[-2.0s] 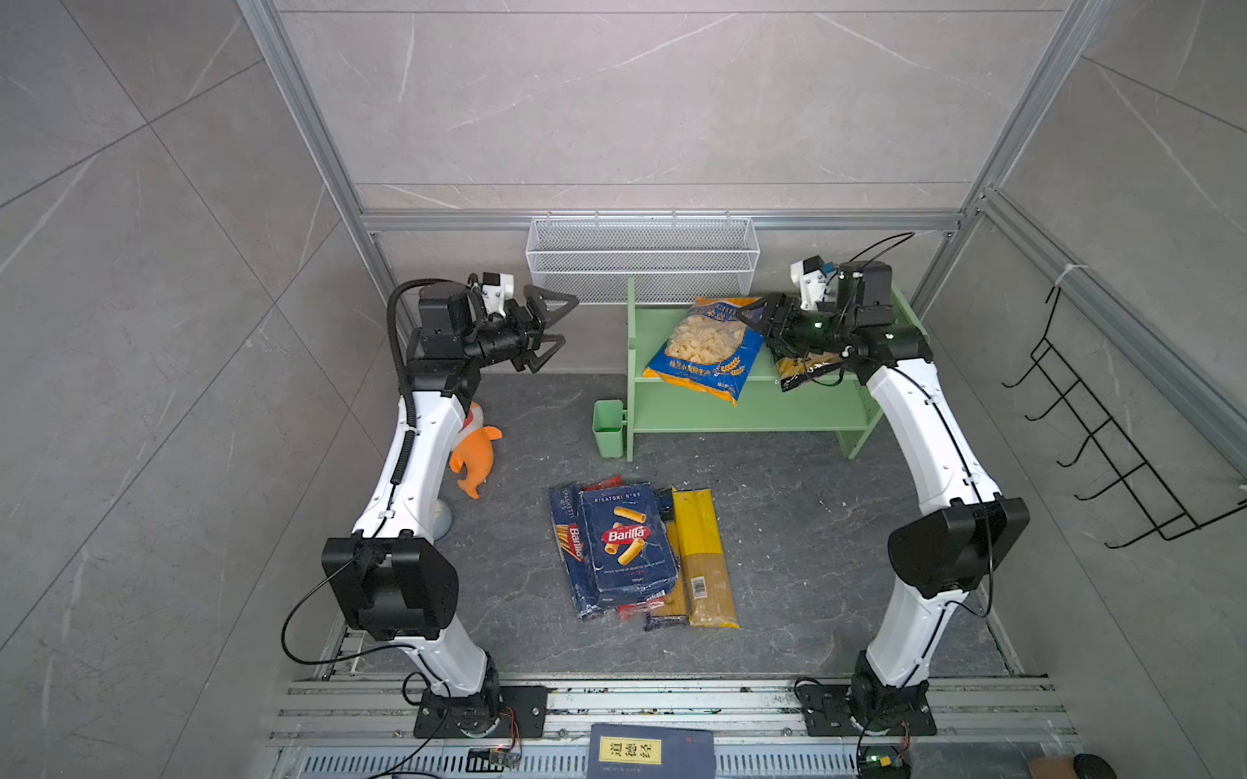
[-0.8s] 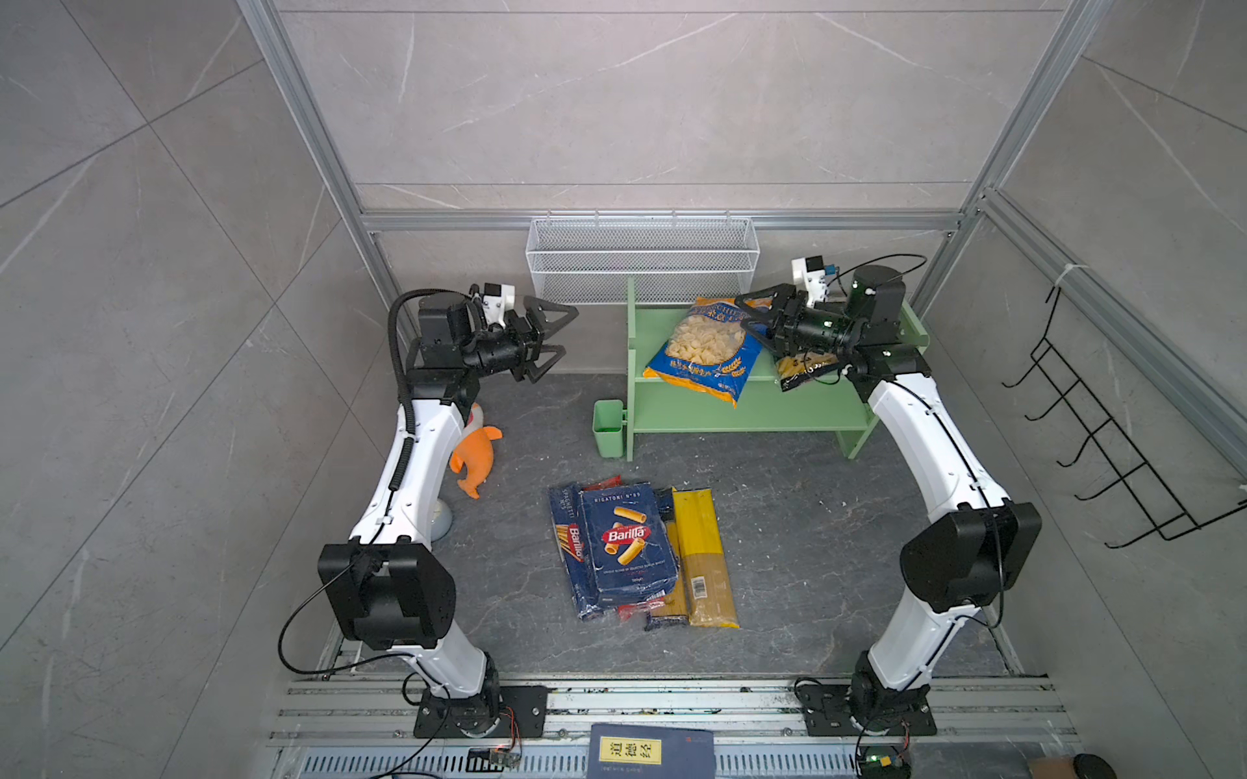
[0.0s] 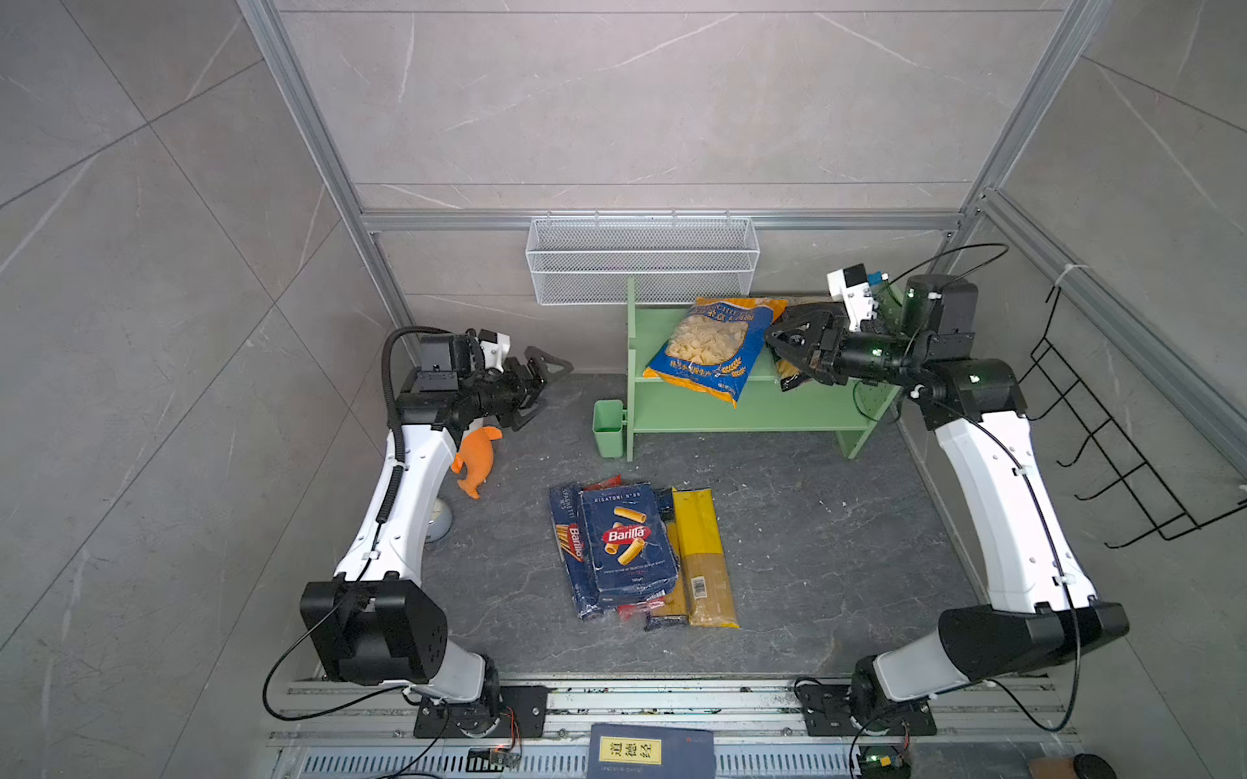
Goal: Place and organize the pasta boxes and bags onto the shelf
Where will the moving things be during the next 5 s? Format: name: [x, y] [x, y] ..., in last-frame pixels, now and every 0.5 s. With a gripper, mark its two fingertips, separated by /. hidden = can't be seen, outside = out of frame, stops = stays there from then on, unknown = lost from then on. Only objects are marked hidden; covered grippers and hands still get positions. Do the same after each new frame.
robot's left gripper: [549, 402]/[573, 368] [570, 463]/[604, 435] [581, 518]/[618, 493] [580, 524]/[616, 497] [583, 489]/[623, 465] [560, 483]/[598, 456] [552, 465]/[587, 436] [559, 465]/[593, 435] [570, 504]/[603, 475] [579, 554]/[611, 527] [587, 557]/[612, 534]
robot's right gripper: [763, 335]/[779, 350] [758, 440]/[781, 453] [725, 498]/[750, 506] [725, 476]/[747, 481] [754, 344]/[776, 350] [739, 320]/[752, 325] [726, 325]/[752, 336] [758, 312]/[793, 321] [730, 463]/[766, 470] [689, 510]/[719, 522] [660, 533]/[690, 542]

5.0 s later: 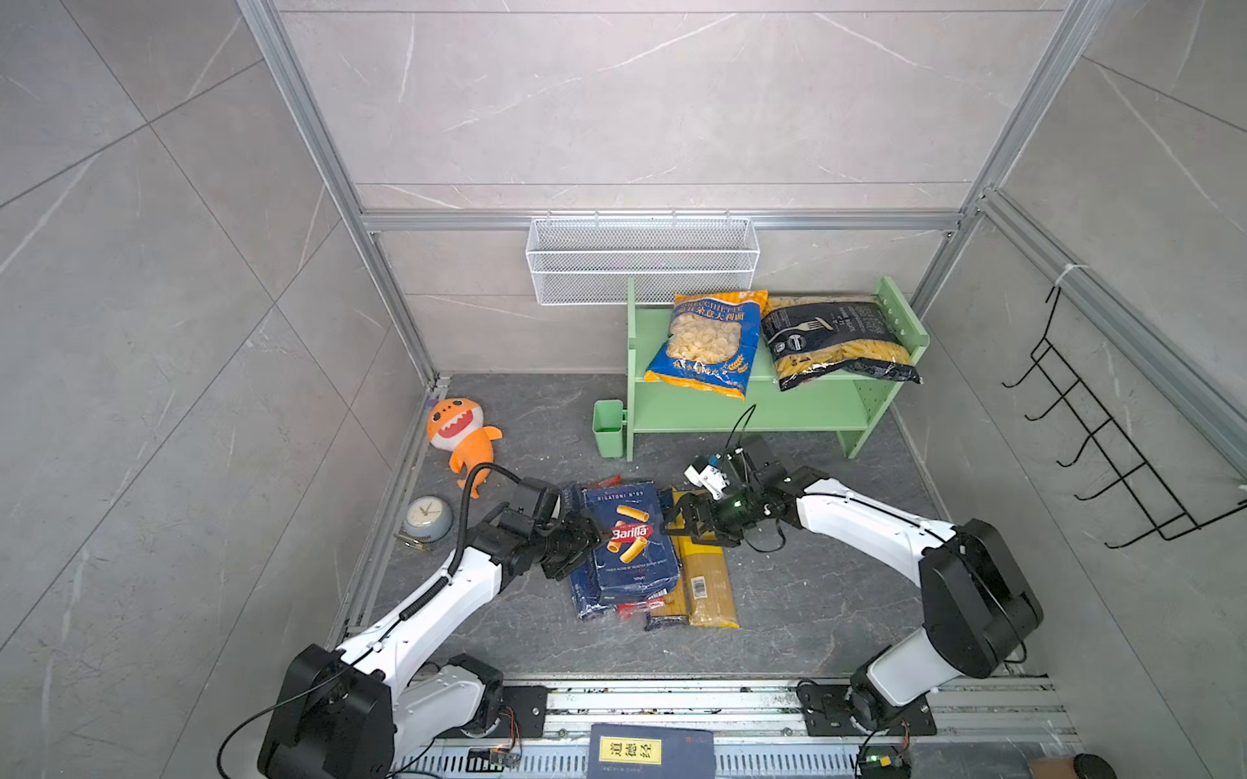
blue Barilla pasta box: [631, 541] [635, 536] [641, 528] [650, 519] [667, 511] [685, 501] [704, 481] [713, 451] [711, 430] [706, 406] [688, 394]
robot's left gripper: [586, 557]/[612, 534] [595, 556]/[617, 535] [610, 545]/[630, 526] [607, 541]/[631, 519] [600, 527]/[628, 503] [592, 517]/[626, 490] [594, 476]/[632, 450] [579, 454]/[616, 427] [561, 436]/[594, 408] [556, 429]/[586, 400] [553, 428]/[582, 397]
robot's right gripper: [661, 531]/[691, 541] [648, 541]/[678, 551] [646, 533]/[671, 545] [654, 532]/[666, 540] [680, 517]/[687, 527] [699, 511]/[704, 521] [719, 487]/[724, 497] [727, 463]/[732, 473] [724, 439]/[728, 449] [719, 413]/[722, 423] [703, 398]/[705, 408]

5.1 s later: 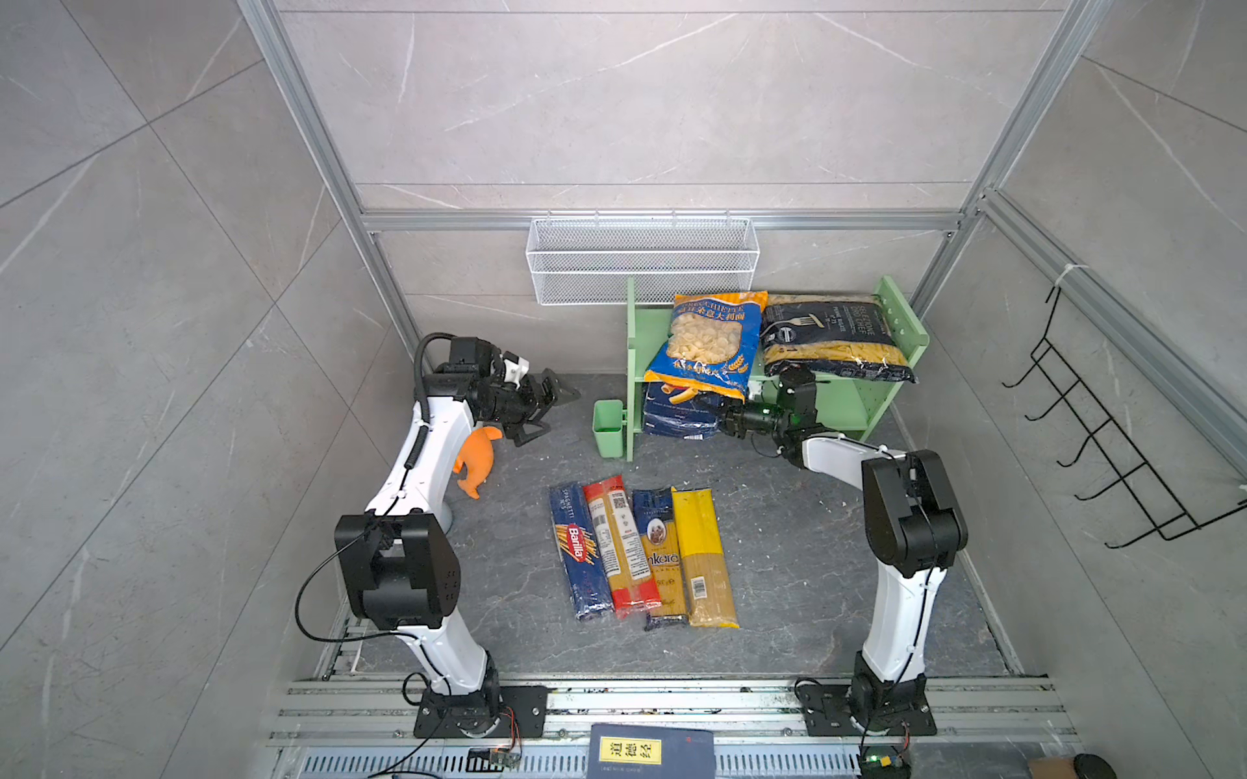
robot's left gripper: [551, 427]/[578, 396] [545, 426]/[571, 394] [547, 436]/[573, 404] [547, 433]/[572, 400] [547, 439]/[573, 407] [547, 441]/[573, 408] [546, 449]/[575, 418] [549, 460]/[583, 432] stops
robot's right gripper: [694, 399]/[697, 409] [684, 393]/[688, 406] [683, 392]/[690, 412] [687, 400]/[696, 419] [695, 415]/[705, 432] [701, 428]/[714, 445] [700, 496]/[729, 503] [717, 602]/[763, 594] [698, 620]/[744, 609] [688, 607]/[736, 598] [702, 604]/[726, 600]

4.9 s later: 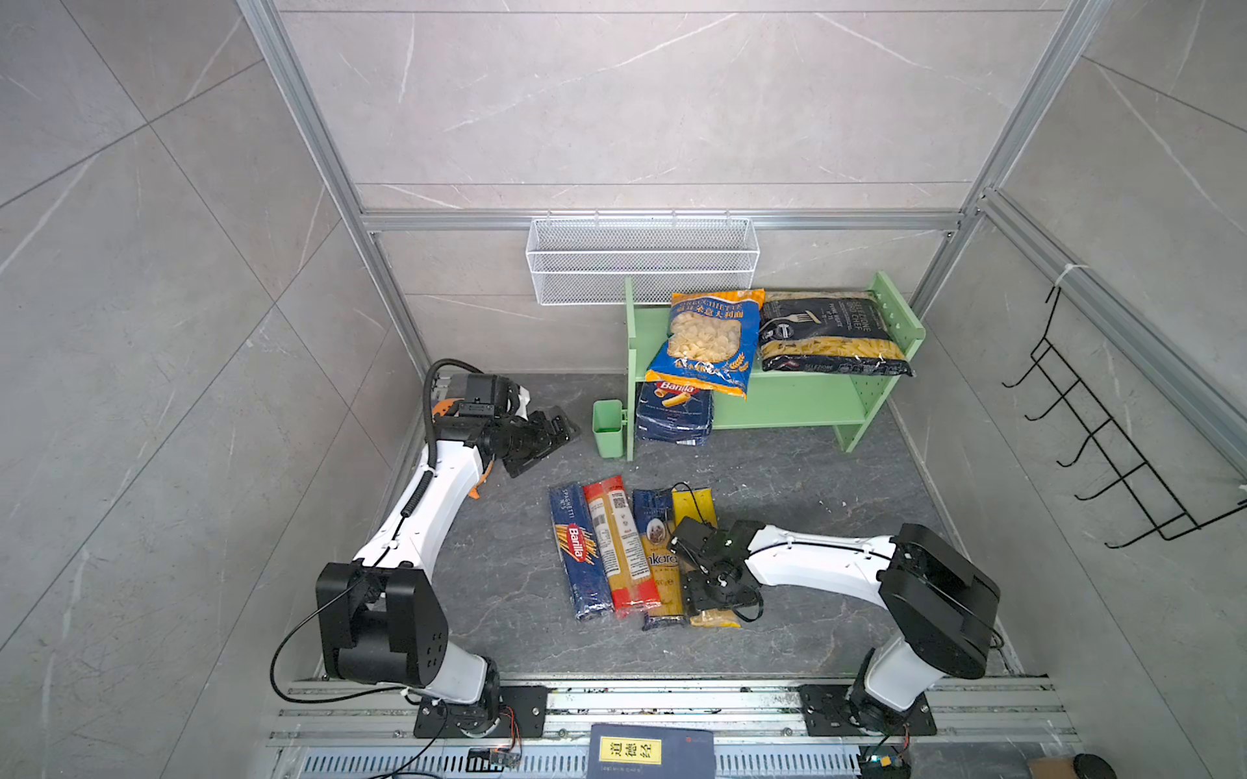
yellow spaghetti bag: [703, 557] [726, 557] [747, 536] [745, 497] [748, 462] [741, 423] [737, 402] stops
robot's left gripper: [541, 456]/[579, 431] [546, 451]/[582, 426] [548, 440]/[583, 414] [548, 434]/[582, 408] [547, 434]/[582, 408] [537, 423]/[572, 397] [521, 406]/[555, 379] [522, 409]/[554, 381] stops
robot's right gripper: [692, 606]/[732, 599] [732, 618]/[751, 618] [743, 588]/[760, 591] [736, 546]/[754, 547] [741, 508]/[759, 509] [732, 463]/[750, 464] [726, 439]/[742, 440] [726, 438]/[743, 439] [719, 437]/[751, 439] [728, 424]/[761, 427] [743, 444]/[758, 445]

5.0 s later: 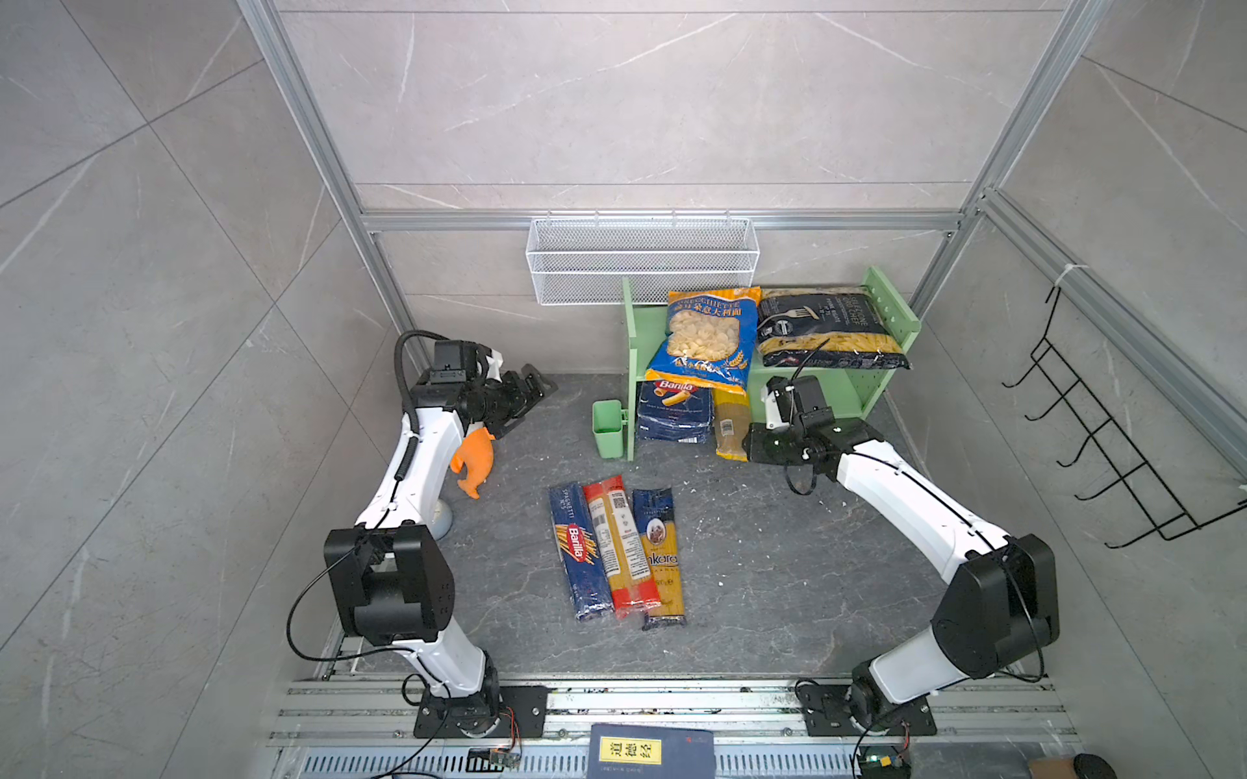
navy and yellow spaghetti bag: [659, 557] [659, 557] [659, 557] [659, 557] [659, 557] [659, 557] [659, 557] [659, 557] [671, 548] [698, 539] [698, 539]
robot's left gripper: [524, 416]/[556, 387] [524, 416]/[556, 387] [524, 414]/[555, 386] [523, 401]/[554, 372] [525, 407]/[556, 378] [522, 454]/[554, 423] [513, 511]/[547, 477] [521, 533]/[552, 500] [522, 529]/[553, 495] [538, 504]/[569, 472] [549, 486]/[582, 457]
robot's right gripper: [743, 444]/[758, 445] [744, 462]/[756, 464] [739, 460]/[751, 462] [731, 449]/[743, 451] [721, 448]/[754, 452] [692, 519]/[733, 512] [668, 589]/[711, 573] [652, 629]/[697, 608] [666, 618]/[700, 605] [695, 597]/[743, 580] [692, 588]/[738, 574]

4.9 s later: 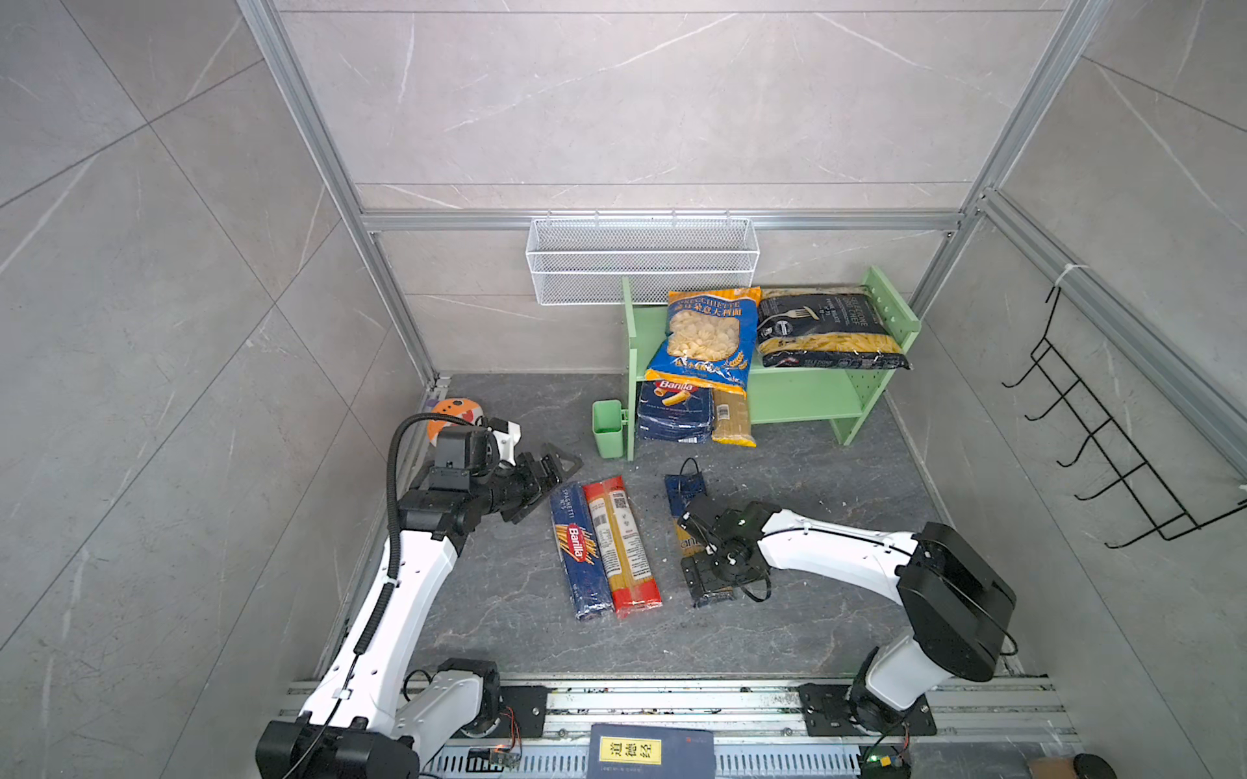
navy and yellow spaghetti bag: [698, 539] [698, 539] [709, 535] [737, 539] [759, 535] [779, 524] [786, 485] [784, 440] [775, 409] [770, 392] [767, 379]
robot's left gripper: [548, 492]/[580, 462] [552, 473]/[586, 444] [556, 458]/[590, 431] [563, 439]/[596, 413] [568, 437]/[600, 411] [572, 422]/[604, 397] [575, 410]/[606, 385] [573, 390]/[604, 367] [563, 377]/[596, 355] [553, 380]/[588, 358] [552, 382]/[586, 360]
robot's right gripper: [694, 586]/[740, 572] [693, 588]/[727, 578] [707, 590]/[725, 590] [728, 576]/[742, 583] [750, 572]/[763, 580] [770, 565]/[783, 574] [777, 519]/[790, 529] [771, 472]/[783, 481] [759, 440]/[768, 449] [755, 415]/[762, 424] [752, 404]/[761, 417]

